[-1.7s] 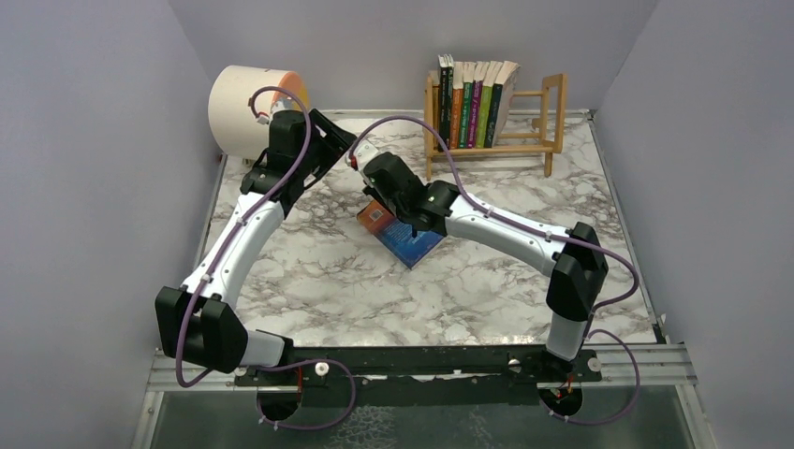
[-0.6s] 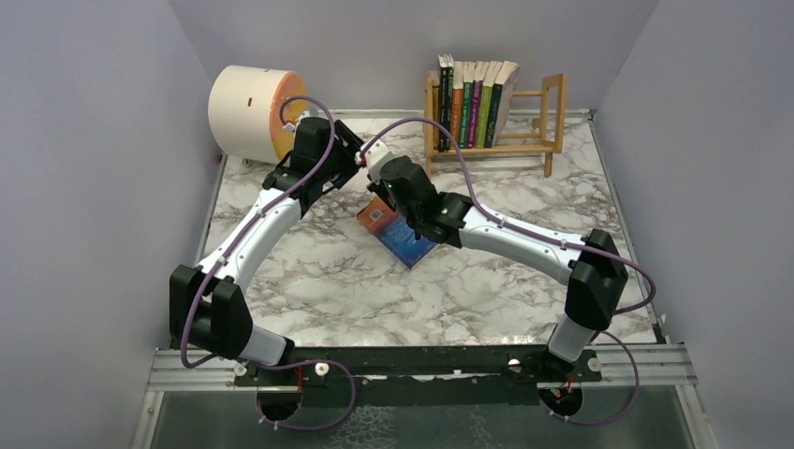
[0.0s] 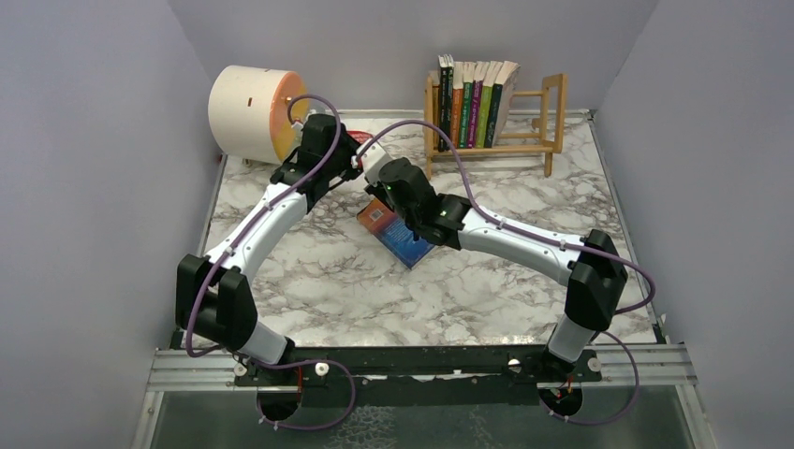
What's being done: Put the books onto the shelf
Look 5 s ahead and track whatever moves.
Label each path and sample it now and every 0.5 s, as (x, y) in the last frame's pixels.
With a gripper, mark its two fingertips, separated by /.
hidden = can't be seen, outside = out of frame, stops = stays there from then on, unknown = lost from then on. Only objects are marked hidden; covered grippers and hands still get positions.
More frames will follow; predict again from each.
red paperback book: (361, 149) (376, 149) (386, 149) (382, 147) (385, 145) (409, 153) (421, 160) (424, 154) (436, 141) (466, 100) (508, 54)
robot's left gripper: (375, 156)/(376, 155) (365, 146)/(366, 144) (369, 142)/(369, 140) (359, 138)/(359, 137) (364, 133)/(364, 132) (388, 145)/(388, 144) (401, 157)/(401, 155) (404, 154)/(404, 152) (410, 144)/(409, 130) (406, 126)/(405, 113) (401, 136)/(403, 123)
robot's right gripper: (386, 180)/(387, 179) (414, 146)/(431, 135) (428, 166)/(444, 151) (445, 167)/(457, 150) (431, 178)/(437, 161) (420, 166)/(425, 150) (416, 161)/(418, 151) (417, 162)/(418, 158) (429, 160)/(430, 157) (464, 125)/(466, 123) (503, 86)/(507, 86)

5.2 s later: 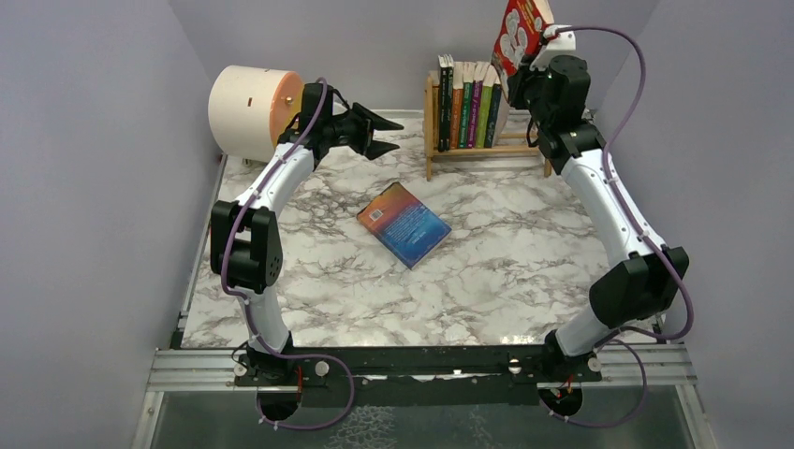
red paperback book: (524, 37) (526, 57) (528, 77) (528, 94) (522, 98) (518, 102) stops
robot's left gripper: (399, 141)/(401, 129) (396, 151)/(399, 140) (393, 154)/(396, 143) (389, 160)/(392, 149) (389, 159)/(392, 148) (388, 160)/(391, 149) (387, 164)/(390, 153) (386, 167)/(389, 157) (383, 165)/(386, 154) (373, 180)/(378, 161) (362, 194)/(370, 177)
robot's right gripper: (511, 79)/(515, 79) (522, 106)/(526, 106) (525, 113)/(529, 114) (520, 117)/(523, 118) (510, 125)/(513, 125) (506, 131)/(508, 131) (502, 131)/(505, 131) (498, 123)/(511, 125) (505, 113)/(519, 115) (451, 116)/(471, 111) (424, 195)/(441, 187)

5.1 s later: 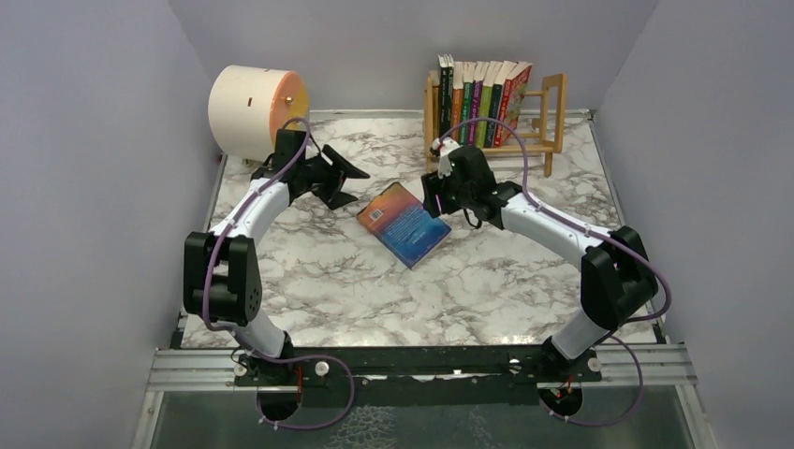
blue and orange book: (403, 224) (403, 224) (404, 224) (403, 226) (401, 228) (399, 229) (397, 224) (395, 219) (393, 213) stops
robot's left gripper: (359, 194)/(367, 177) (362, 212)/(374, 198) (371, 221)/(384, 209) (376, 231)/(390, 221) (378, 228)/(391, 218) (379, 226)/(392, 216) (378, 223)/(391, 212) (376, 167)/(389, 156) (378, 179)/(393, 168) (384, 187)/(396, 179) (388, 186)/(390, 184)
robot's right gripper: (426, 204)/(443, 198) (426, 212)/(442, 209) (424, 220)/(433, 218) (421, 218)/(423, 217) (415, 219)/(420, 219) (416, 233)/(422, 233) (420, 236)/(420, 236) (422, 206)/(422, 206) (406, 206)/(406, 206) (401, 206)/(401, 206) (399, 203)/(399, 203)

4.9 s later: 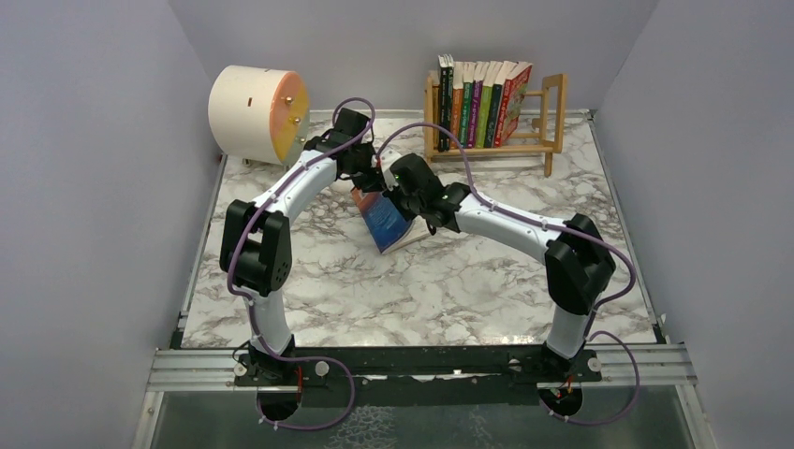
blue and orange book: (390, 215) (390, 212) (390, 211) (392, 206) (396, 200) (401, 194) (401, 193) (399, 193) (396, 191) (393, 189) (399, 181)
robot's left gripper: (388, 186)/(390, 185) (388, 185)/(392, 183) (390, 187)/(390, 187) (391, 185)/(391, 185) (391, 177)/(391, 177) (392, 174)/(392, 174) (390, 173)/(391, 173) (389, 174)/(389, 174) (388, 173)/(388, 173) (382, 167)/(382, 166) (353, 135)/(354, 131)
robot's right gripper: (399, 204)/(399, 204) (397, 201)/(397, 201) (395, 200)/(395, 200) (391, 196)/(396, 191) (408, 199)/(420, 192) (412, 222)/(430, 211) (412, 214)/(429, 205) (398, 211)/(414, 203) (399, 211)/(407, 206) (402, 201)/(403, 201) (414, 188)/(415, 187)

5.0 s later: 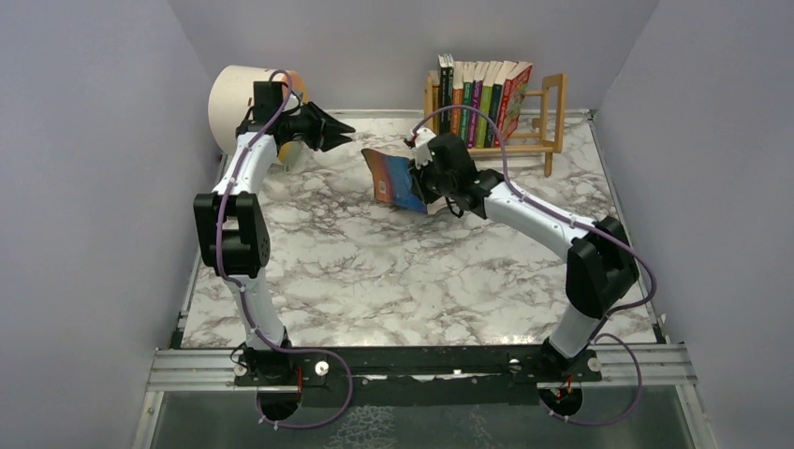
blue and orange book: (399, 181) (402, 125) (419, 177) (417, 178) (414, 179) (413, 178) (413, 176) (413, 173) stops
robot's left gripper: (353, 135)/(354, 131) (352, 141)/(353, 137) (354, 144)/(355, 141) (381, 160)/(383, 157) (385, 159)/(387, 154) (387, 160)/(389, 155) (382, 167)/(384, 161) (378, 171)/(380, 165) (381, 165)/(382, 159) (388, 164)/(388, 162) (389, 166)/(390, 165)
robot's right gripper: (414, 188)/(415, 188) (415, 128)/(416, 127) (430, 176)/(430, 176) (429, 175)/(429, 174) (426, 179)/(426, 179) (423, 179)/(423, 178) (422, 177)/(422, 176) (417, 178)/(417, 178) (408, 183)/(408, 182) (398, 174)/(399, 173) (393, 176)/(395, 170)

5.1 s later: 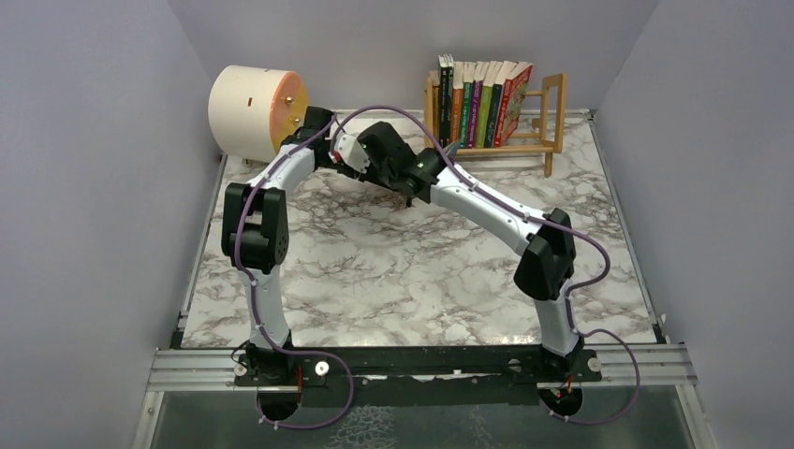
blue and orange book: (411, 167) (407, 165) (408, 162) (408, 161) (408, 164) (412, 171) (412, 176) (411, 179) (410, 181) (406, 181) (398, 185)
robot's left gripper: (391, 168)/(391, 168) (391, 167)/(391, 167) (385, 163)/(385, 162) (385, 162)/(385, 162) (398, 166)/(398, 165) (403, 180)/(403, 179) (404, 179)/(404, 178) (403, 181)/(403, 181) (400, 185)/(400, 185) (396, 181)/(396, 181) (386, 187)/(386, 187)
robot's right gripper: (387, 174)/(391, 165) (412, 161)/(427, 146) (429, 190)/(446, 175) (415, 198)/(430, 177) (407, 190)/(421, 167) (408, 196)/(420, 173) (407, 203)/(416, 181) (408, 200)/(415, 184) (408, 199)/(412, 188) (406, 192)/(408, 187) (401, 197)/(403, 192)

